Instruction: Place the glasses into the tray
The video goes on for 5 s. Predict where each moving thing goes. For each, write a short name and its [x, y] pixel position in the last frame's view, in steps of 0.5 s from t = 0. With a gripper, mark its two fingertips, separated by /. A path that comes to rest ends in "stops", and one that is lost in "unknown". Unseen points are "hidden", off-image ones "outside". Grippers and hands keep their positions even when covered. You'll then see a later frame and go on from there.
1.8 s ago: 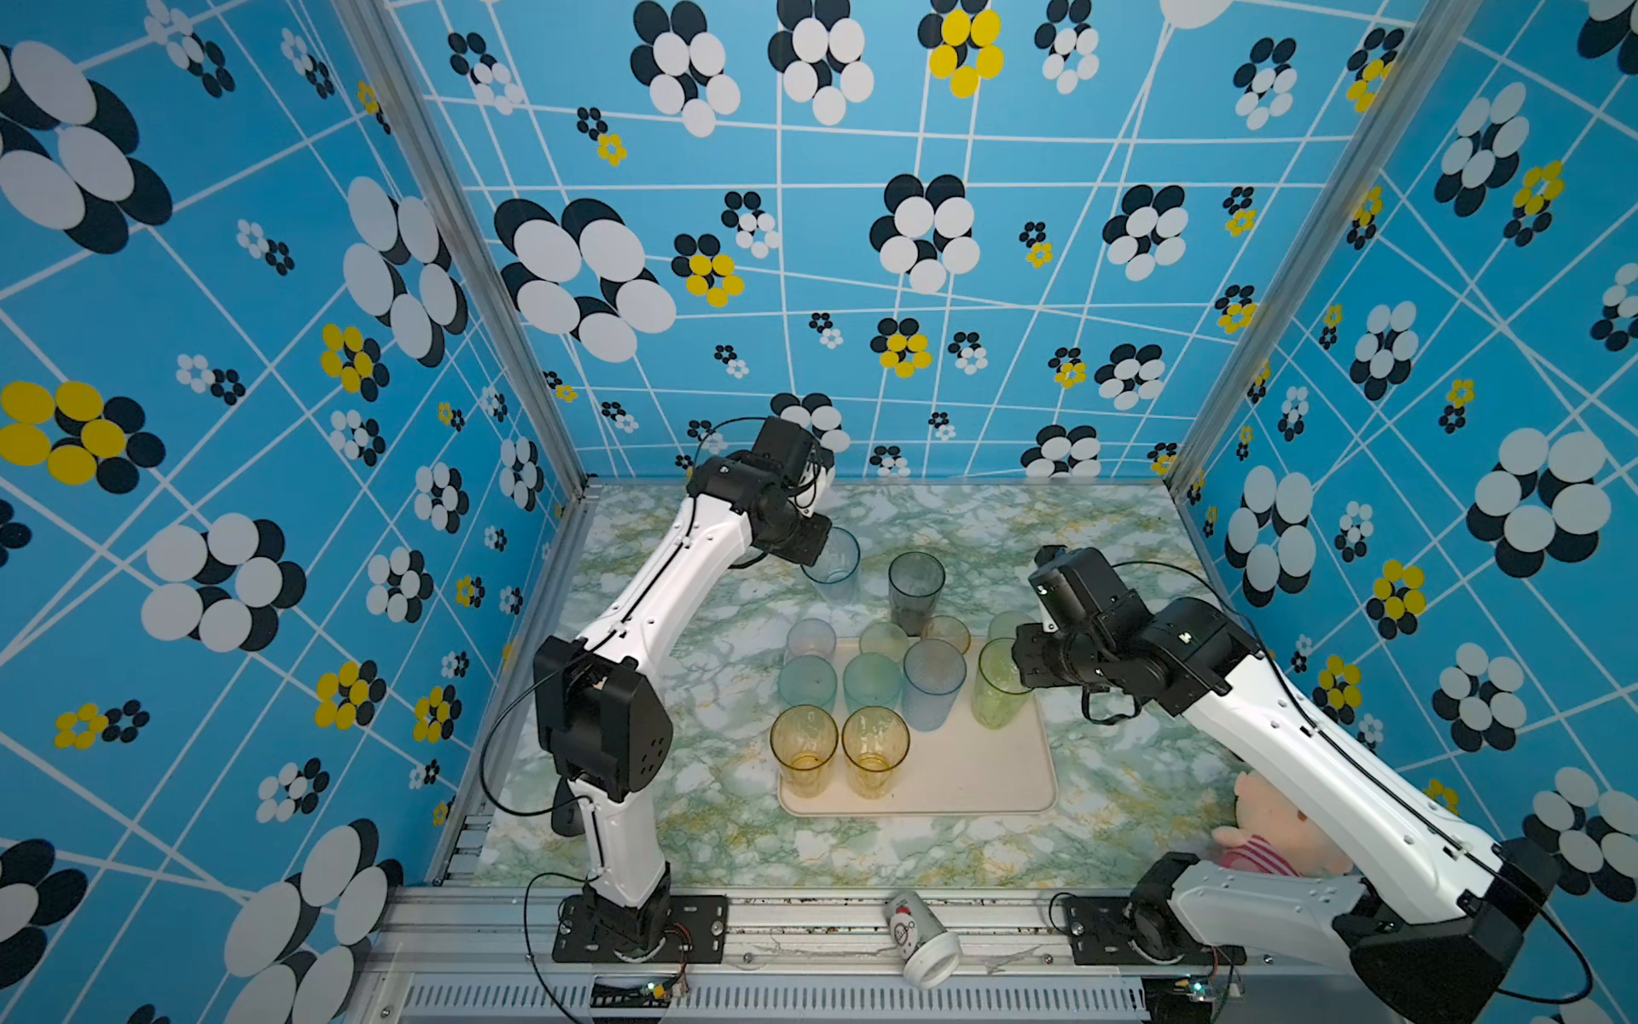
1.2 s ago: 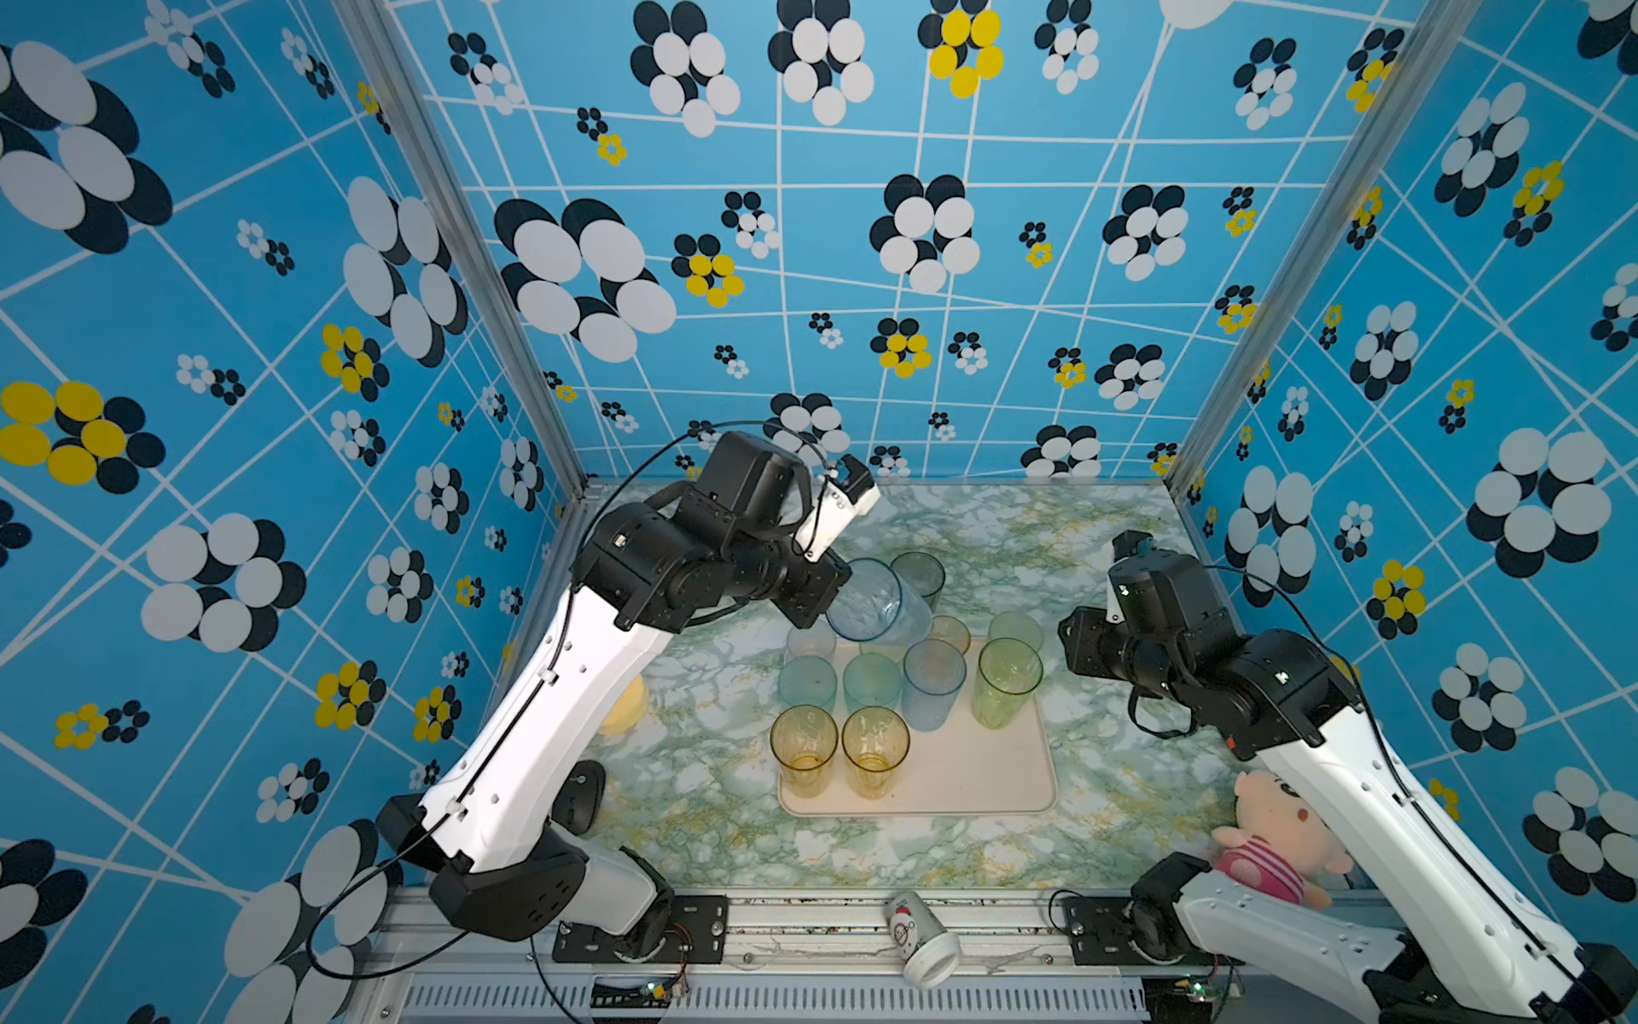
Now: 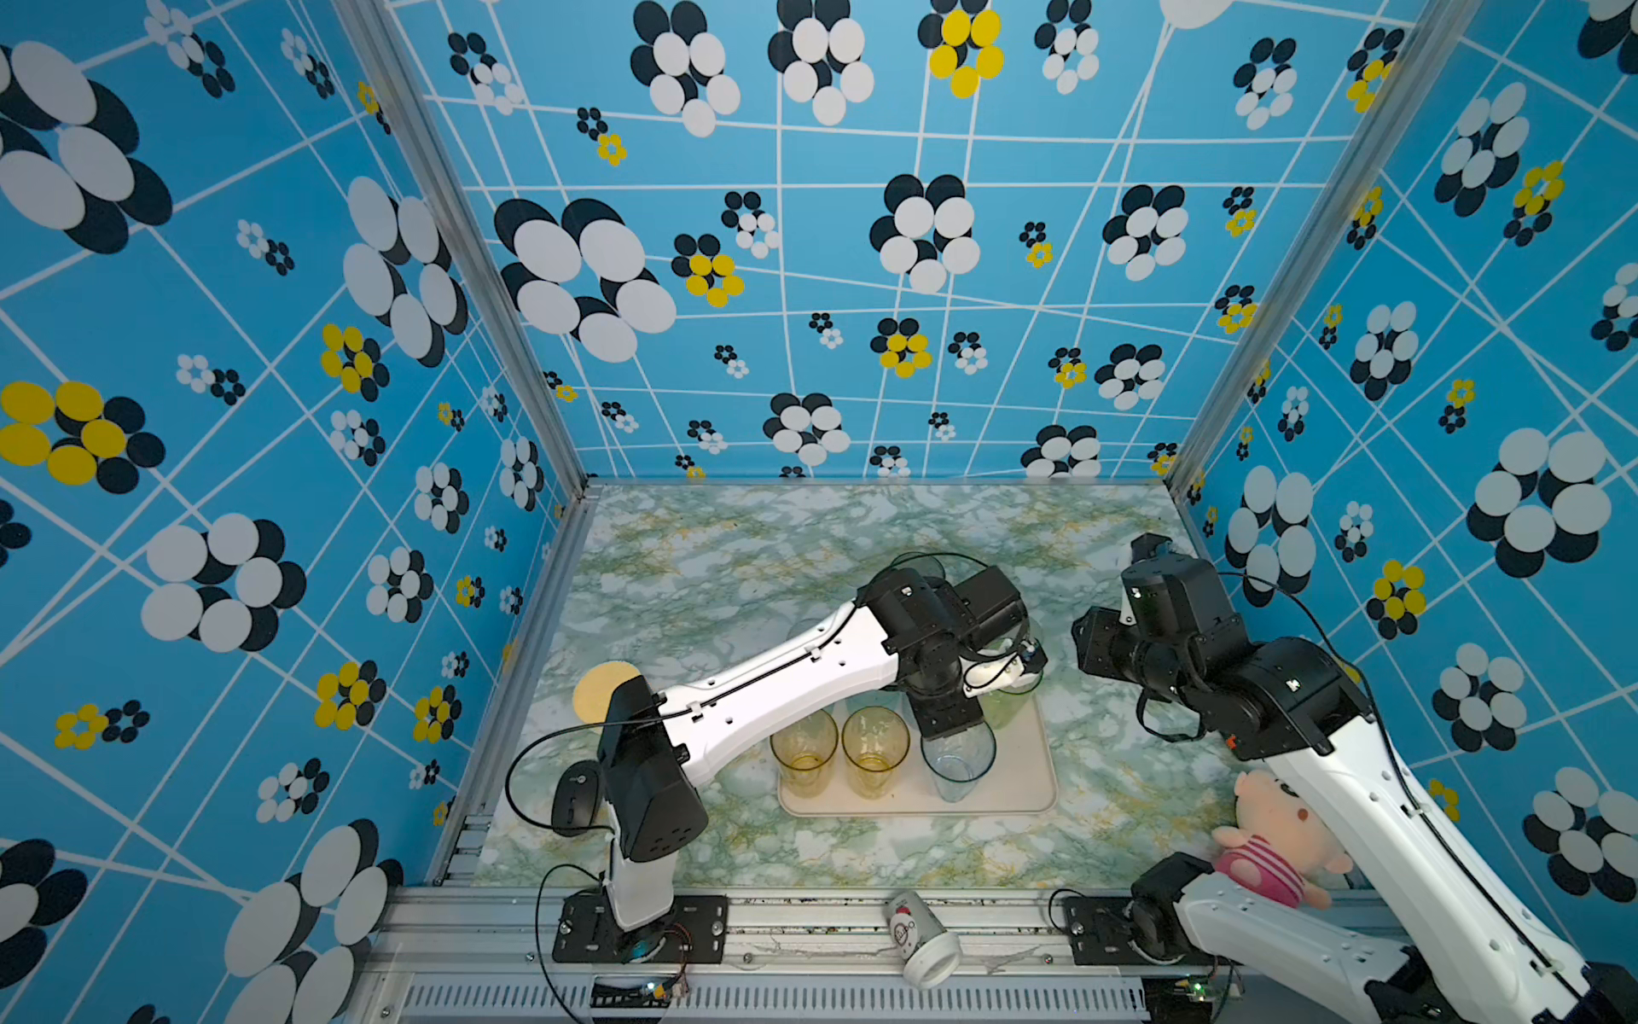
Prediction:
robot's left gripper: [950, 710]/[951, 713] [942, 708]/[943, 710] [940, 709]/[941, 712] [941, 710]/[942, 712] [940, 708]/[943, 714] [940, 704]/[945, 715] [941, 704]/[945, 715] [941, 693]/[946, 706] [918, 628]/[926, 637] [772, 571]/[784, 573] [746, 561]/[759, 562]
robot's right gripper: [1074, 627]/[1102, 633] [1073, 629]/[1102, 635] [1069, 630]/[1098, 636] [1067, 632]/[1095, 637] [1067, 631]/[1095, 637] [1065, 631]/[1093, 636] [1064, 631]/[1091, 637] [1063, 631]/[1091, 637] [1059, 633]/[1087, 638] [1006, 606]/[1032, 608] [953, 570]/[973, 570]

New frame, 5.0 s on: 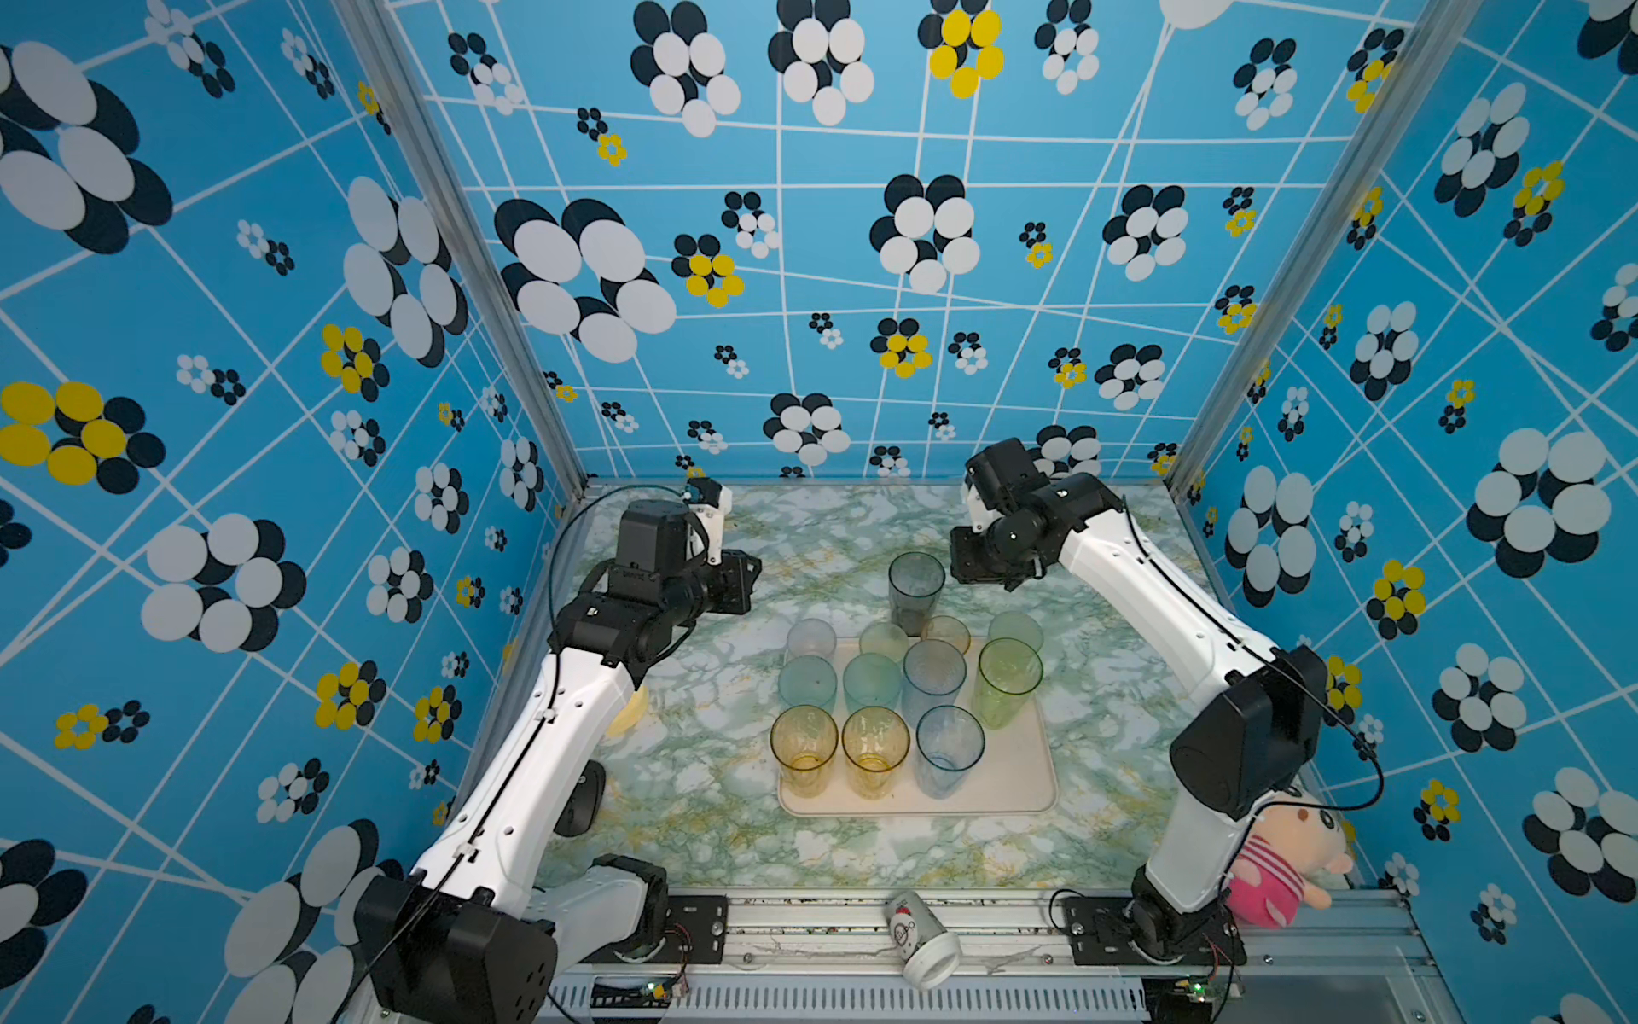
tall dark grey glass: [914, 591] [914, 591] [914, 591] [914, 591] [915, 590] [923, 572] [947, 549] [1000, 605] [1053, 660] [1085, 716] [1067, 745]
robot's right gripper: [953, 570]/[973, 570] [940, 571]/[956, 570] [937, 573]/[949, 572] [935, 570]/[943, 570] [938, 576]/[941, 576] [944, 568]/[947, 568] [977, 528]/[980, 528] [1062, 539]/[1065, 539] [1118, 630]/[1122, 630] [1131, 711]/[1134, 710] [1107, 741]/[1110, 741]

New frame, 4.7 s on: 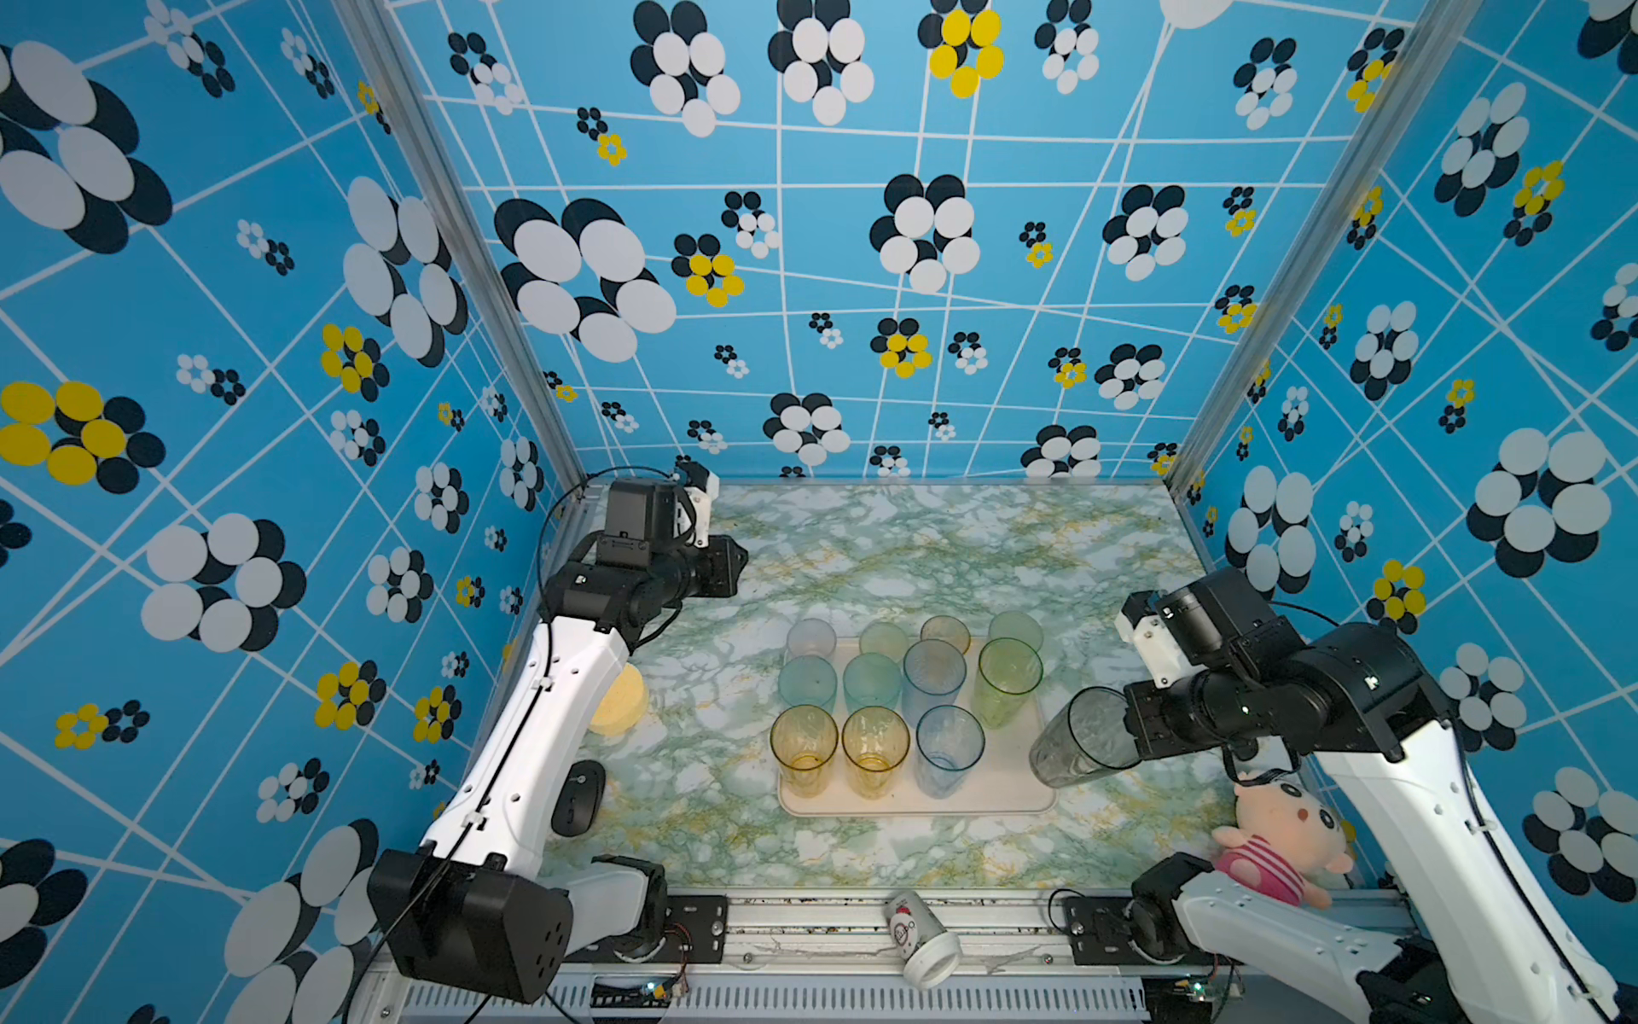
tall dark grey glass: [1085, 737] [1055, 750] [1042, 748] [1036, 749] stops
robot's left gripper: [730, 554]/[746, 554] [726, 556]/[743, 556] [722, 557]/[739, 557] [724, 561]/[740, 561] [724, 563]/[741, 562] [725, 564]/[742, 563] [725, 564]/[742, 564] [726, 564]/[742, 564] [722, 574]/[741, 573] [711, 570]/[735, 570] [644, 577]/[709, 571]
robot's right gripper: [1127, 724]/[1130, 724] [1091, 737]/[1094, 737] [1074, 735]/[1077, 734] [1067, 742]/[1070, 742] [1060, 741]/[1063, 741] [1060, 744]/[1063, 744] [1058, 744]/[1064, 744] [1052, 744]/[1070, 744] [1048, 722]/[1077, 722] [1087, 630]/[1166, 642] [1154, 602]/[1236, 630]

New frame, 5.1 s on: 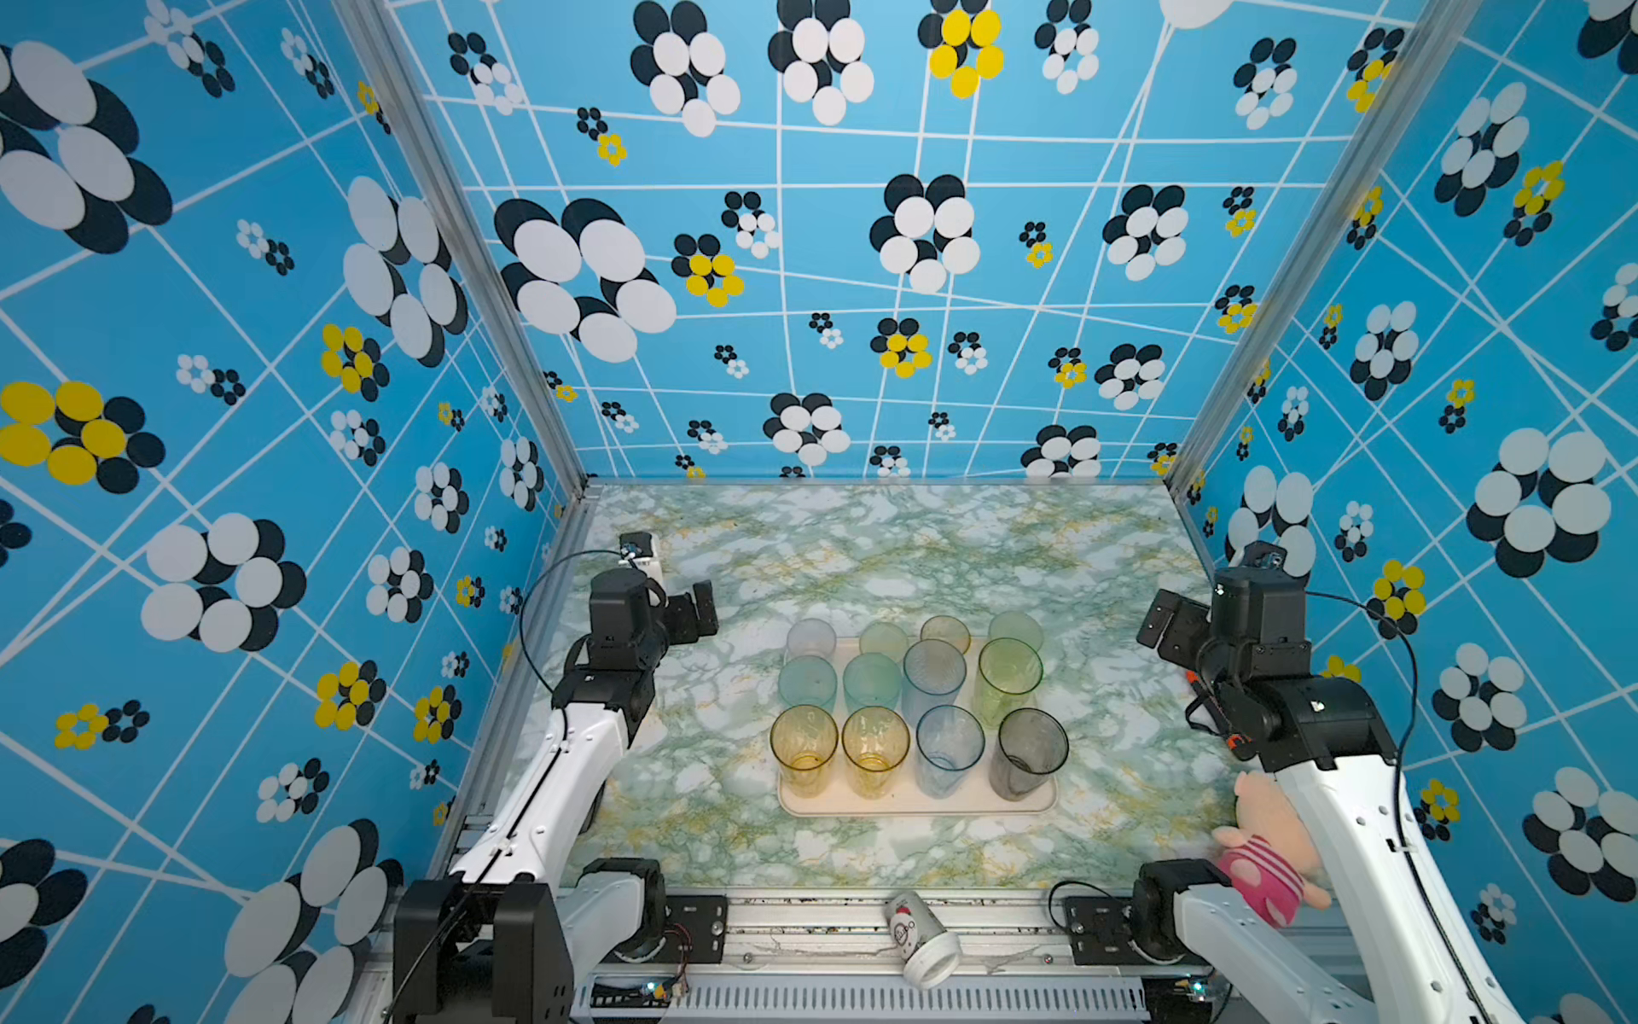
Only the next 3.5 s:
robot's left gripper: [640, 587]/[705, 581] [649, 619]/[710, 617] [661, 615]/[722, 619] stops
robot's right gripper: [1159, 606]/[1240, 636] [1157, 622]/[1234, 653] [1129, 635]/[1198, 663] [1098, 606]/[1163, 624] [1086, 598]/[1151, 612] [1084, 600]/[1149, 612] [1059, 584]/[1118, 589] [1067, 626]/[1130, 633]

